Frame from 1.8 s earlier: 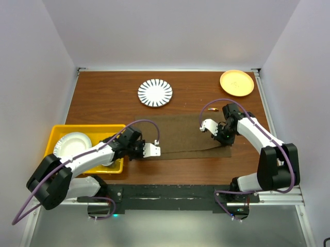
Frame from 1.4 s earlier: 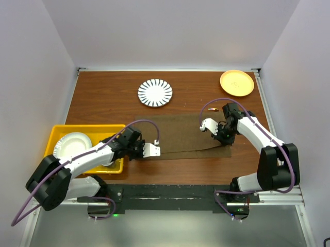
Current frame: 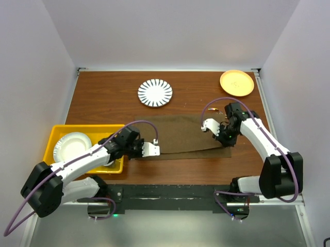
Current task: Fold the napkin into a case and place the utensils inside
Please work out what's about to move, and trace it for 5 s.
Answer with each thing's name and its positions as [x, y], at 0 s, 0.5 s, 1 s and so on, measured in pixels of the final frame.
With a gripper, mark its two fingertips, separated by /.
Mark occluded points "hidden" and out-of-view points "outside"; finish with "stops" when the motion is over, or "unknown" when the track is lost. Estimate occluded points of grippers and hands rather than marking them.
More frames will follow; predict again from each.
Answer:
robot's left gripper: [142, 152]/[142, 152] [141, 155]/[141, 155] [143, 153]/[143, 153] [140, 160]/[140, 160] [140, 159]/[140, 159] [141, 158]/[141, 158] [141, 158]/[141, 158] [141, 158]/[141, 158] [141, 159]/[141, 159] [146, 137]/[148, 152] [149, 102]/[159, 115]
robot's right gripper: [224, 146]/[224, 146] [223, 153]/[223, 153] [225, 147]/[225, 147] [224, 154]/[224, 154] [224, 150]/[224, 150] [225, 152]/[225, 152] [224, 153]/[224, 153] [225, 148]/[225, 148] [225, 158]/[225, 158] [214, 141]/[218, 129] [191, 98]/[202, 90]

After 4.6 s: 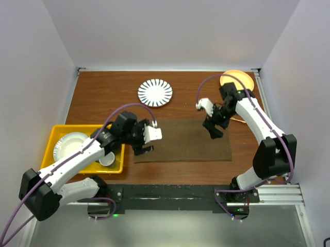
robot's left gripper: [147, 133]/[150, 149] [150, 102]/[161, 115] [155, 119]/[164, 127] [156, 130]/[165, 136] [158, 116]/[166, 125] [166, 114]/[173, 117] [167, 123]/[173, 123] [162, 125]/[168, 124] [161, 124]/[166, 124] stops
robot's right gripper: [212, 138]/[216, 125] [189, 96]/[201, 89] [191, 127]/[202, 123] [194, 136]/[206, 134] [194, 110]/[206, 105] [183, 110]/[193, 112] [173, 117]/[180, 122] [173, 123]/[180, 127] [172, 115]/[179, 119] [176, 128]/[183, 132] [173, 120]/[180, 125]

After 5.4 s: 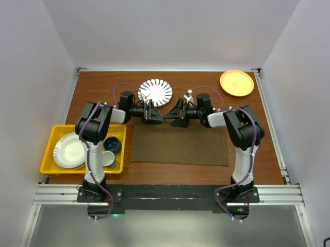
robot's left gripper: [161, 122]/[164, 119] [156, 120]/[160, 117] [155, 121]/[160, 118] [155, 121]/[160, 119] [155, 121]/[159, 120] [147, 121]/[150, 119] [144, 119]/[148, 117] [144, 102]/[152, 109] [153, 127]/[156, 134] stops
robot's right gripper: [164, 118]/[170, 124] [175, 118]/[180, 125] [193, 120]/[197, 127] [202, 122]/[204, 129] [205, 124]/[208, 130] [205, 123]/[208, 131] [204, 124]/[209, 129] [204, 115]/[214, 114] [219, 133]/[227, 133] [222, 142]/[227, 142] [225, 140]/[225, 140]

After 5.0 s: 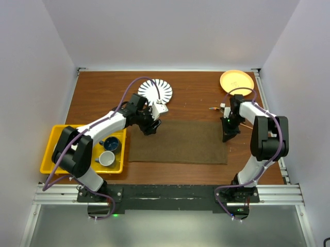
brown cloth napkin: [178, 142] [182, 140] [173, 141] [166, 142] [165, 142] [165, 142] [165, 142] [166, 141] [168, 138] [168, 138] [165, 136]
robot's left gripper: [152, 125]/[155, 132] [149, 123]/[154, 131] [137, 112]/[147, 121] [124, 100]/[135, 107] [126, 107]/[136, 114] [152, 122]/[157, 131] [156, 119]/[163, 131] [140, 113]/[149, 124] [134, 108]/[142, 119] [153, 118]/[156, 125] [139, 122]/[142, 125]
robot's right gripper: [224, 141]/[224, 141] [224, 128]/[224, 128] [180, 130]/[180, 130] [150, 135]/[150, 135] [155, 127]/[160, 126] [181, 134]/[184, 133] [182, 139]/[185, 138] [183, 140]/[186, 139] [183, 129]/[188, 127] [185, 131]/[188, 129] [187, 139]/[191, 137]

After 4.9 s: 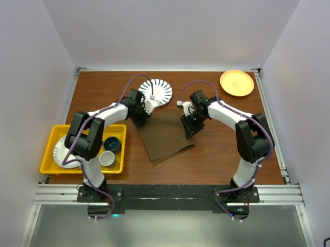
brown cloth napkin: [166, 136] [164, 136] [164, 136] [163, 136] [163, 136] [163, 136] [164, 137] [163, 138] [163, 138] [173, 132] [177, 130]
robot's left gripper: [141, 122]/[143, 125] [141, 116]/[146, 124] [151, 149]/[150, 161] [154, 149]/[153, 160] [153, 153]/[153, 158] [154, 153]/[153, 157] [157, 152]/[157, 152] [159, 157]/[159, 157] [157, 143]/[157, 155] [146, 125]/[151, 134] [148, 130]/[149, 131]
robot's right gripper: [187, 137]/[190, 136] [187, 138]/[191, 135] [187, 140]/[190, 138] [187, 140]/[190, 138] [187, 139]/[191, 138] [187, 139]/[191, 137] [185, 137]/[191, 134] [185, 137]/[191, 134] [187, 139]/[190, 138] [196, 118]/[198, 116] [194, 118]/[198, 115]

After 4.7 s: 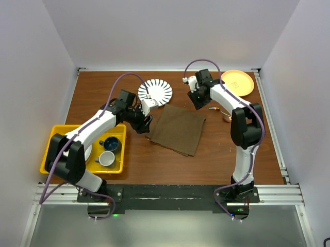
robot's left gripper: [145, 125]/[149, 131] [148, 133]/[148, 133] [148, 136]/[149, 138] [153, 135]/[157, 139] [157, 142]/[160, 146] [159, 145]/[159, 145] [159, 140]/[159, 140] [154, 136]/[154, 136] [151, 138]/[151, 138] [144, 129]/[152, 136] [160, 130]/[166, 135]
robot's right gripper: [196, 109]/[200, 107] [196, 128]/[200, 125] [206, 139]/[212, 138] [201, 146]/[208, 147] [198, 148]/[202, 149] [199, 149]/[199, 149] [196, 147]/[196, 147] [192, 147]/[192, 147] [191, 148]/[191, 148] [190, 139]/[198, 139] [180, 128]/[190, 129]

